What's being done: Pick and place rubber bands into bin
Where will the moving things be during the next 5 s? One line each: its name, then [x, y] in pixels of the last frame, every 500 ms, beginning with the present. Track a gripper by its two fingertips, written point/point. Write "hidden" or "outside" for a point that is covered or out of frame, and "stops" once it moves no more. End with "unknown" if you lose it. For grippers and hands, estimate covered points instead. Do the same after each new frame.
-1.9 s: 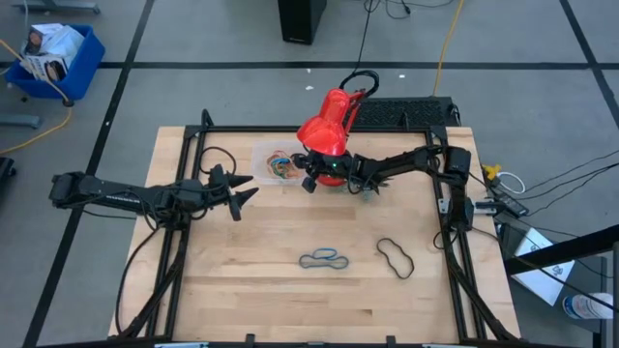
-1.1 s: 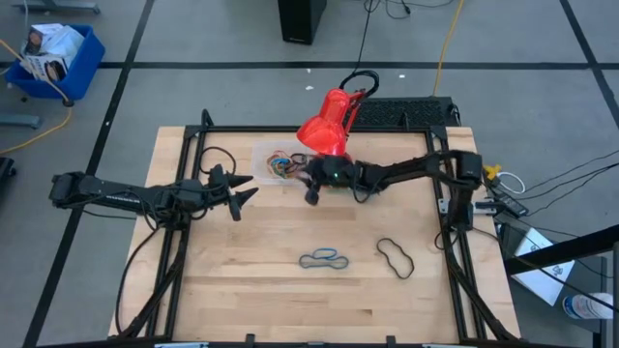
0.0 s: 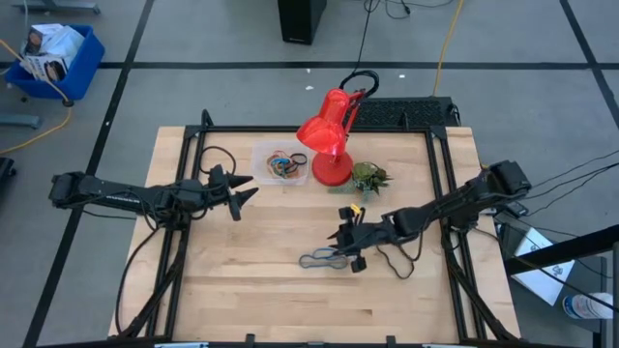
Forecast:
small blue rubber band: [325, 253] [325, 253] [325, 253] [325, 252] [328, 229] [332, 208] [313, 187] [293, 169] [287, 163] stops
robot's right gripper: [328, 244]/[327, 237] [325, 251]/[324, 246] [326, 250]/[325, 245] [327, 247]/[327, 247] [327, 224]/[327, 224] [340, 196]/[340, 196] [312, 182]/[312, 182] [294, 162]/[294, 162] [292, 153]/[292, 153] [293, 155]/[294, 153] [289, 164]/[292, 157]

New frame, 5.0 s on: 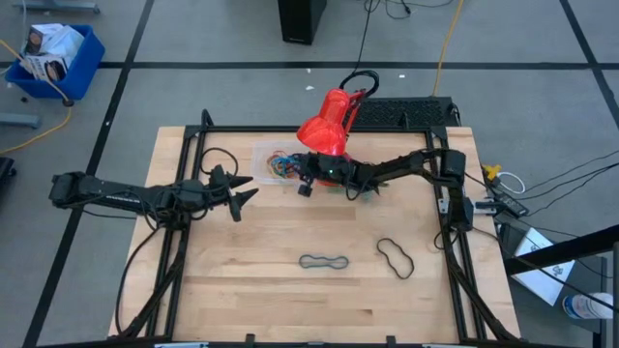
large blue-grey rubber band: [324, 262] [324, 262] [324, 262] [324, 262] [324, 262] [326, 261] [328, 254] [342, 232] [344, 219] [326, 197] [310, 182]
robot's right gripper: [289, 164]/[292, 157] [308, 205]/[307, 197] [335, 236]/[333, 229] [339, 251]/[337, 244] [335, 259]/[333, 253] [336, 261]/[335, 258] [333, 249]/[333, 249] [349, 212]/[349, 212] [347, 198]/[347, 198] [322, 177]/[322, 177] [300, 158]/[300, 158]

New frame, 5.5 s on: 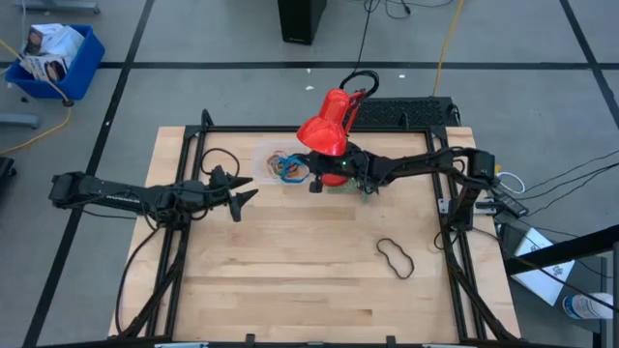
large blue-grey rubber band: [295, 169] [295, 170] [293, 168] [282, 167] [282, 161] [283, 165] [284, 165] stops
robot's right gripper: [298, 153]/[298, 153] [295, 151]/[295, 151] [294, 150]/[294, 150] [283, 150]/[283, 150] [282, 140]/[282, 140] [287, 149]/[287, 149] [290, 160]/[290, 160] [291, 165]/[291, 162] [295, 155]/[297, 148] [315, 200]/[314, 192] [358, 232]/[357, 225]

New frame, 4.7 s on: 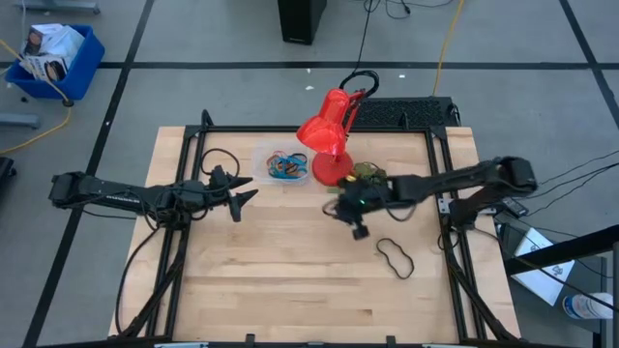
large black rubber band: [395, 258] [395, 258] [401, 257] [398, 257] [385, 248] [369, 237] [348, 221] [330, 208] [312, 194] [293, 186] [287, 176]
robot's right gripper: [332, 215]/[330, 208] [375, 238]/[374, 231] [389, 240]/[388, 234] [380, 243]/[380, 237] [380, 243]/[380, 242] [356, 220]/[356, 220] [360, 185]/[360, 185] [342, 180]/[342, 180] [308, 173]/[308, 173] [284, 165]/[284, 165] [278, 152]/[278, 152]

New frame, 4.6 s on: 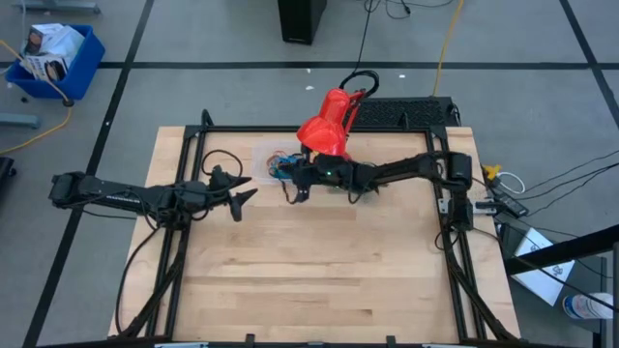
large black rubber band: [289, 185] [287, 174] [284, 163] stops
robot's left gripper: [252, 179]/[257, 189] [252, 179]/[257, 190] [252, 179]/[257, 190] [252, 179]/[257, 190] [252, 179]/[257, 190] [252, 179]/[257, 190] [252, 179]/[257, 190] [252, 179]/[258, 190] [251, 176]/[257, 187] [243, 173]/[247, 184] [234, 169]/[238, 181]
robot's right gripper: [281, 163]/[281, 163] [278, 149]/[278, 149] [279, 143]/[279, 143] [286, 145]/[286, 145] [288, 155]/[288, 155] [286, 156]/[287, 151] [289, 159]/[291, 151] [303, 182]/[303, 175] [346, 193]/[346, 185] [379, 193]/[380, 185] [384, 197]/[385, 189]

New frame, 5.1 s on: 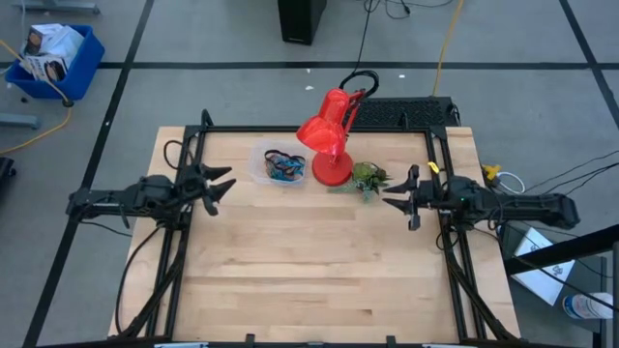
robot's right gripper: [385, 196]/[386, 188] [389, 195]/[389, 187] [388, 195]/[389, 188] [390, 184]/[393, 177] stops

